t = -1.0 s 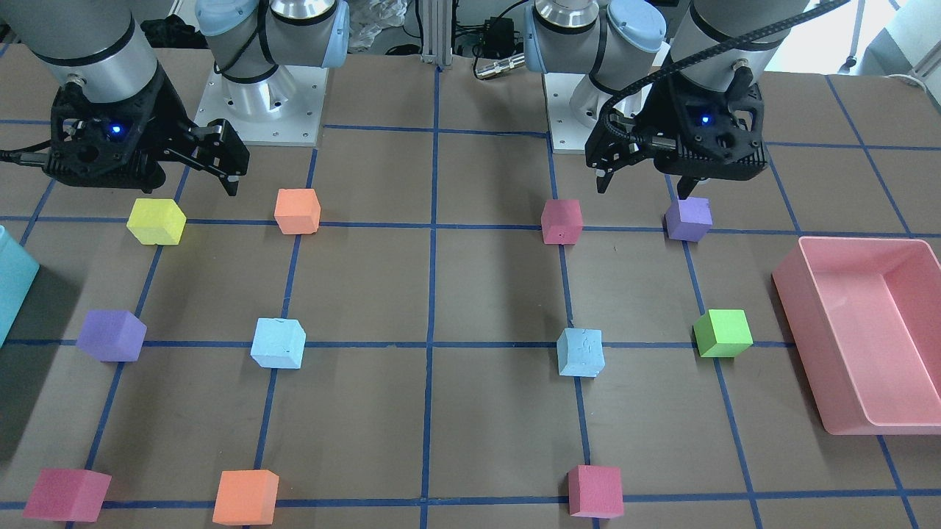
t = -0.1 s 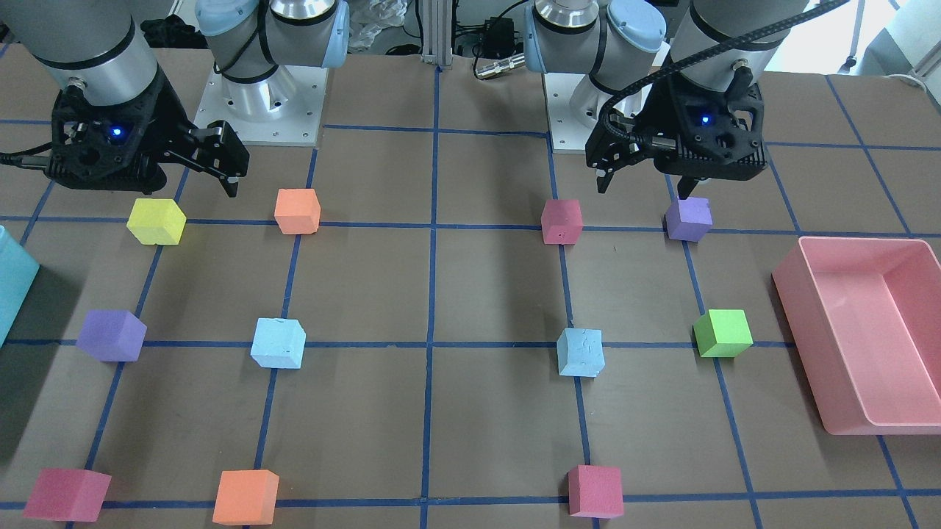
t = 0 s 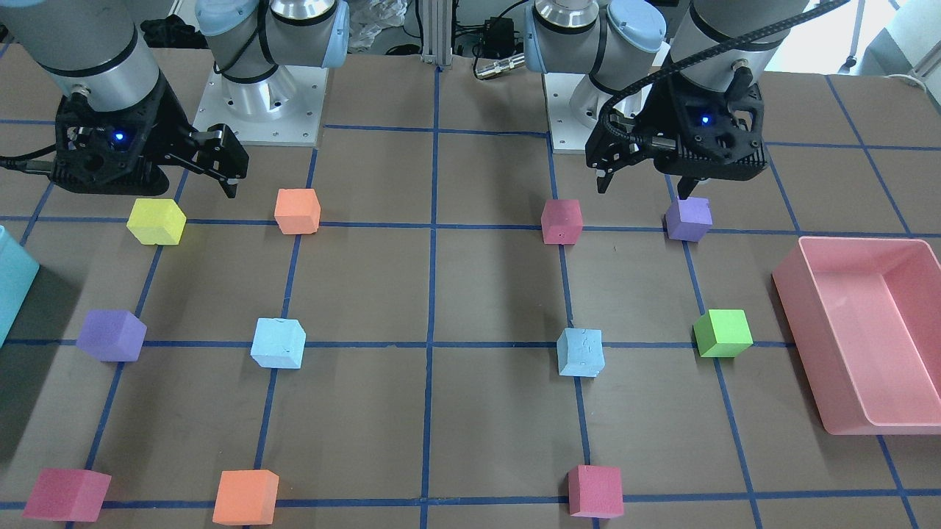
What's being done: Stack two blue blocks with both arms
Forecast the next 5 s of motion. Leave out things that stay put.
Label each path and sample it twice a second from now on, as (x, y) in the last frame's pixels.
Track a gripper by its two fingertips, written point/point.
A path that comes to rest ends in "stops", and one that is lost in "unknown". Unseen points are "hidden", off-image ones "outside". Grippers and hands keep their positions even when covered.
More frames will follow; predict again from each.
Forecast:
light blue block: (278, 342) (278, 342) (278, 342) (278, 342) (278, 342) (281, 352) (308, 385) (400, 422) (412, 421) (425, 420) (429, 420)
robot's left gripper: (676, 195)/(602, 190) (676, 195)/(602, 190) (675, 195)/(602, 190) (675, 195)/(602, 190) (675, 195)/(602, 190) (675, 195)/(602, 190) (675, 195)/(602, 190) (675, 195)/(602, 190) (671, 214)/(601, 209) (658, 272)/(591, 267) (637, 326)/(577, 323)
robot's right gripper: (232, 193)/(155, 191) (243, 219)/(172, 217) (265, 298)/(202, 297) (296, 332)/(239, 334) (306, 339)/(254, 341) (290, 339)/(257, 340) (321, 374)/(282, 377) (420, 419)/(383, 420) (447, 420)/(413, 419) (447, 413)/(412, 411) (451, 408)/(392, 404)

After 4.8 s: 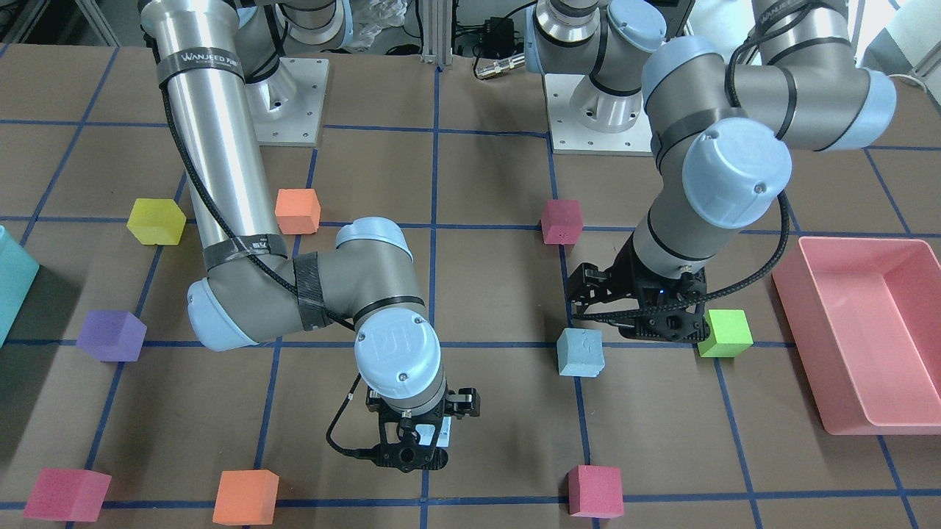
light blue block: (581, 353) (581, 353) (581, 353) (579, 363) (571, 376) (517, 389) (464, 402) (430, 410) stops
robot's left gripper: (644, 312)/(581, 308) (625, 339)/(569, 336) (612, 344)/(559, 341) (598, 344)/(554, 341) (588, 368)/(559, 365) (525, 389)/(494, 385) (471, 405)/(438, 400) (453, 408)/(421, 403) (443, 401)/(412, 395) (447, 408)/(401, 398) (481, 405)/(416, 393)
robot's right gripper: (456, 412)/(399, 408) (412, 387)/(347, 380) (319, 289)/(248, 281) (294, 225)/(226, 215) (279, 224)/(211, 212) (260, 220)/(191, 208) (259, 212)/(189, 201) stops

